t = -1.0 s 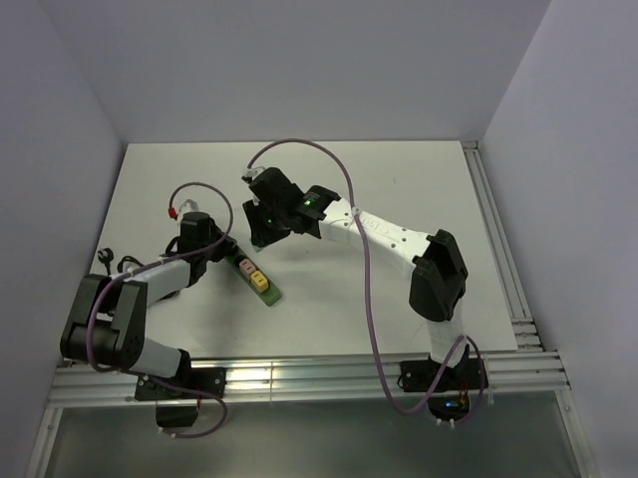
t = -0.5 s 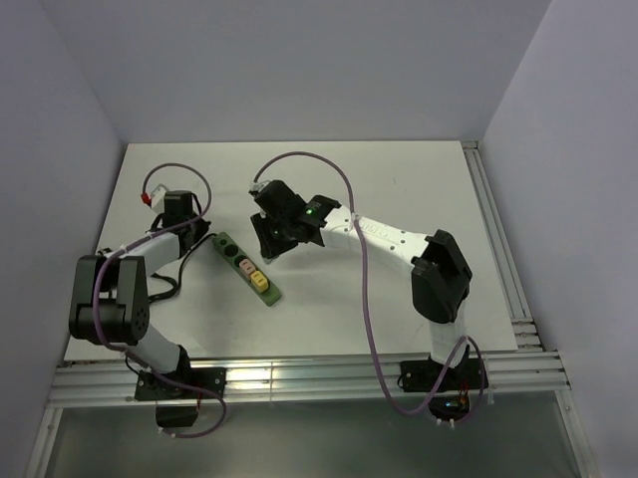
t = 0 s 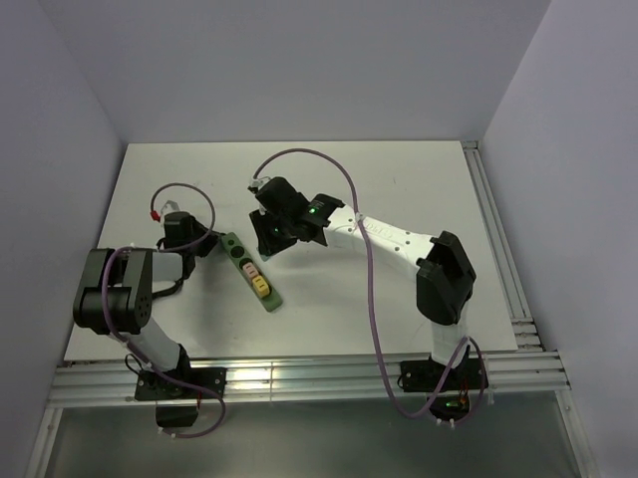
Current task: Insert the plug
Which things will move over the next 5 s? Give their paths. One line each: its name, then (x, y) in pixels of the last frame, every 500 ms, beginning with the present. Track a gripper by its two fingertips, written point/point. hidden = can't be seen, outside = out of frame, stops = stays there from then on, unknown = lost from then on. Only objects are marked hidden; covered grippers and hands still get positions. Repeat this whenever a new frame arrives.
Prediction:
teal plug: (265, 254) (260, 255) (258, 256) (261, 264) stops
green power strip: (251, 272) (264, 281) stops
robot's left gripper: (221, 235)/(221, 235) (245, 265)/(245, 265) (231, 268)/(231, 268) (228, 272)/(228, 272) (228, 272)/(228, 272) (228, 272)/(228, 272) (228, 272)/(228, 272) (227, 272)/(227, 272) stops
robot's right gripper: (261, 251)/(270, 246) (250, 250)/(259, 245) (251, 252)/(260, 248) (259, 264)/(269, 261) (254, 269)/(264, 266) (256, 269)/(267, 265) (257, 269)/(267, 266) (257, 273)/(267, 269) stops

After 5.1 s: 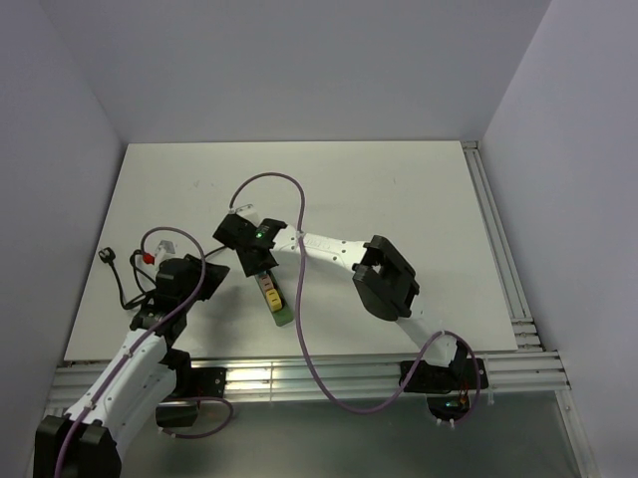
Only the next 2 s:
robot's left gripper: (222, 273)/(226, 268) (223, 275)/(228, 268) (215, 272)/(221, 263) (213, 272)/(225, 255) (234, 264)/(249, 244)
robot's right gripper: (258, 275)/(267, 271) (250, 275)/(274, 266) (251, 263)/(281, 250) (277, 256)/(309, 245) (322, 257)/(354, 252)

